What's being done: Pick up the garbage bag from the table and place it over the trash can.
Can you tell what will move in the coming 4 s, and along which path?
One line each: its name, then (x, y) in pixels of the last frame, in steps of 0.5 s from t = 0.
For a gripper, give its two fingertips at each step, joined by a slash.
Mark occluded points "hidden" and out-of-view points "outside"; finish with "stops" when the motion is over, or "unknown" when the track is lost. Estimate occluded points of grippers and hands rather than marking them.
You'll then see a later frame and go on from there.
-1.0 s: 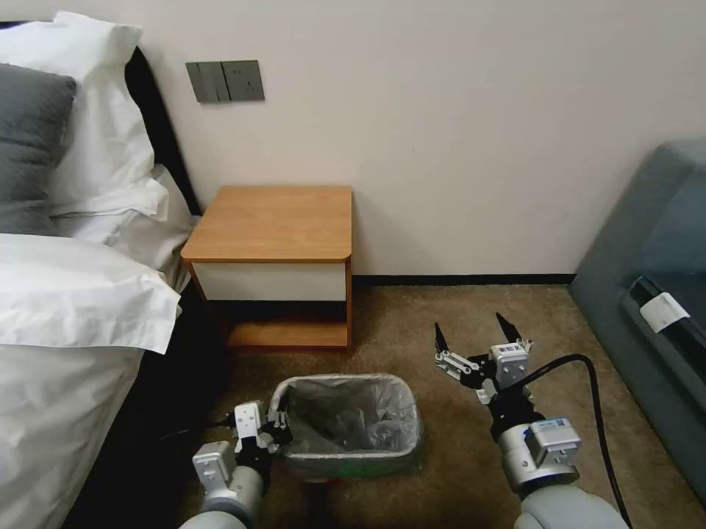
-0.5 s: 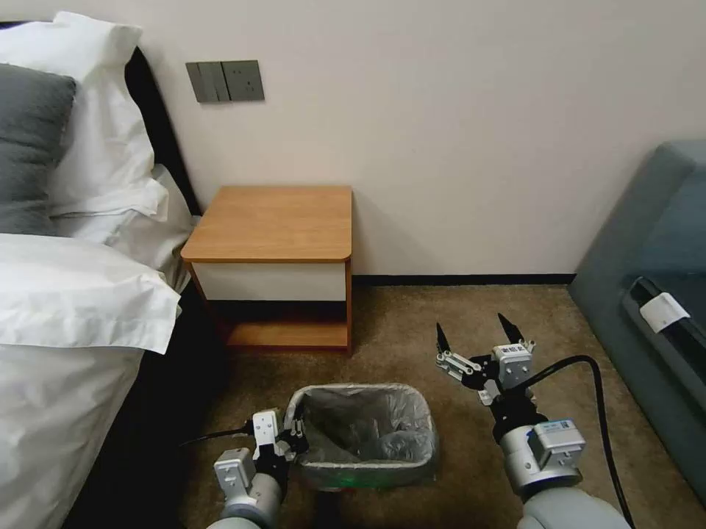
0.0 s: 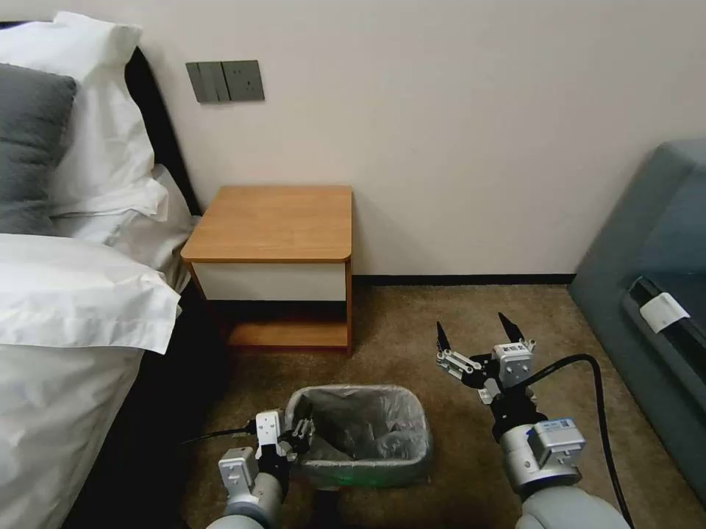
robot's left gripper: (291, 408)/(312, 404) (268, 408)/(313, 400) (238, 371)/(287, 363) (132, 346)/(197, 342) (147, 362)/(212, 359) stops
robot's right gripper: (500, 317)/(440, 325) (494, 316)/(434, 324) (501, 318)/(440, 325) (531, 336)/(466, 336) (545, 342)/(475, 341) stops

